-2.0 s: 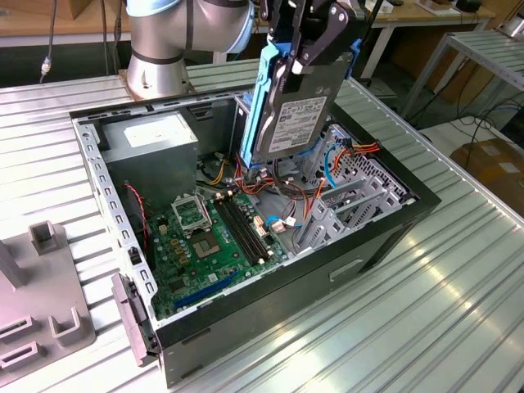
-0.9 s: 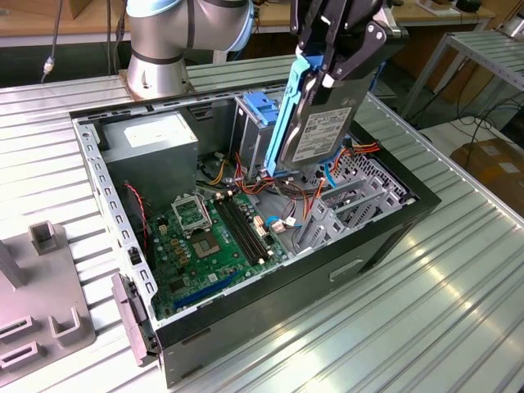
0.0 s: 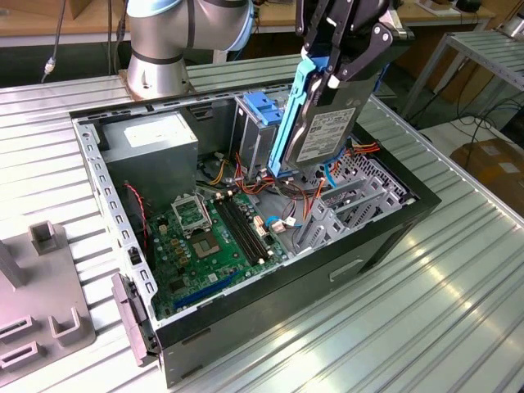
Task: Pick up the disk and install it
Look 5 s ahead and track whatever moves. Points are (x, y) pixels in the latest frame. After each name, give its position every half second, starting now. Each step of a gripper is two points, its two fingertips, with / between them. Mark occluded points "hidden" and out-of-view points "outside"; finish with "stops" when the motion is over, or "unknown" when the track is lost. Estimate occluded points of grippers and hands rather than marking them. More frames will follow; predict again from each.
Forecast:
hard disk in blue caddy: (327, 115) (333, 121) (340, 128) (351, 129) (362, 130) (369, 132) (375, 134) (377, 137) (379, 140) (381, 142) (382, 145)
gripper: (310, 88)/(324, 103) (313, 93)/(328, 108) (323, 102)/(337, 118) (333, 104)/(348, 120) (347, 105)/(362, 120) (357, 107)/(372, 122) (362, 108)/(377, 123) (365, 111)/(380, 126) (369, 114)/(385, 129) (371, 119)/(386, 133) (371, 121)/(386, 136)

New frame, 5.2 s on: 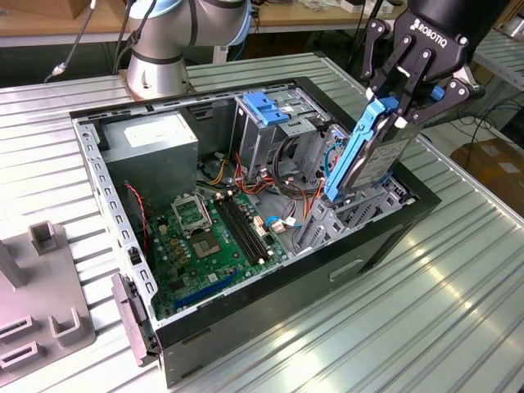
hard disk in blue caddy: (383, 147) (382, 148) (381, 149) (380, 151) (379, 151) (379, 151) (378, 151) (378, 151) (377, 154) (375, 157) (375, 158)
gripper: (371, 122)/(386, 137) (370, 124)/(385, 139) (370, 126)/(384, 140) (369, 128)/(383, 142) (369, 128)/(383, 142) (368, 128)/(383, 142) (367, 127)/(382, 141) (367, 127)/(381, 142) (366, 130)/(380, 144) stops

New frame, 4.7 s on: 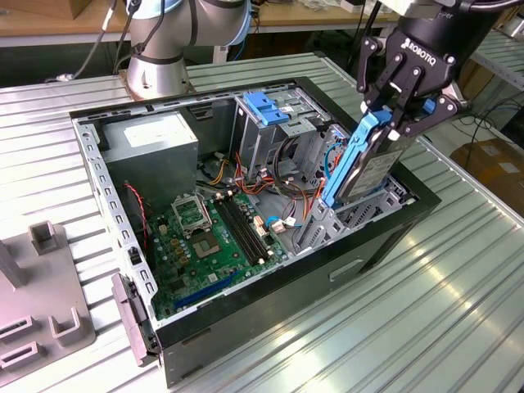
hard disk in blue caddy: (375, 158) (375, 158) (374, 159) (373, 160) (372, 162) (371, 164) (370, 166) (368, 168) (367, 170) (366, 171) (365, 173)
gripper: (365, 132)/(379, 147) (365, 133)/(379, 147) (365, 133)/(379, 148) (364, 135)/(378, 150) (363, 137)/(376, 151) (361, 139)/(375, 154) (360, 141)/(374, 155) (359, 143)/(373, 158) (358, 146)/(372, 160) (357, 148)/(370, 162) (356, 149)/(369, 164)

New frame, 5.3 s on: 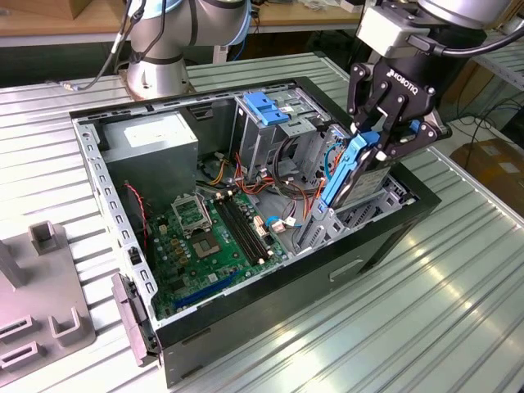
hard disk in blue caddy: (364, 174) (364, 175) (363, 176) (363, 177) (355, 189) (344, 205) (338, 214) stops
gripper: (356, 150)/(369, 165) (355, 151)/(369, 165) (355, 151)/(368, 165) (355, 152)/(368, 166) (354, 153)/(367, 167) (353, 151)/(369, 169) (353, 151)/(369, 169) (355, 154)/(367, 167) (360, 161)/(360, 161) (359, 164)/(359, 164) (356, 168)/(356, 169)

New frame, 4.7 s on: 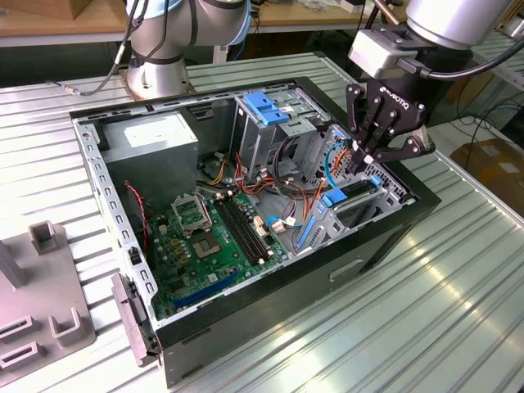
gripper: (357, 166)/(358, 166) (356, 168)/(357, 169) (356, 169)/(356, 169) (356, 169)/(356, 169) (358, 168)/(358, 168) (366, 165)/(366, 166) (370, 164)/(371, 164) (373, 163)/(374, 163) (375, 162)/(375, 163) stops

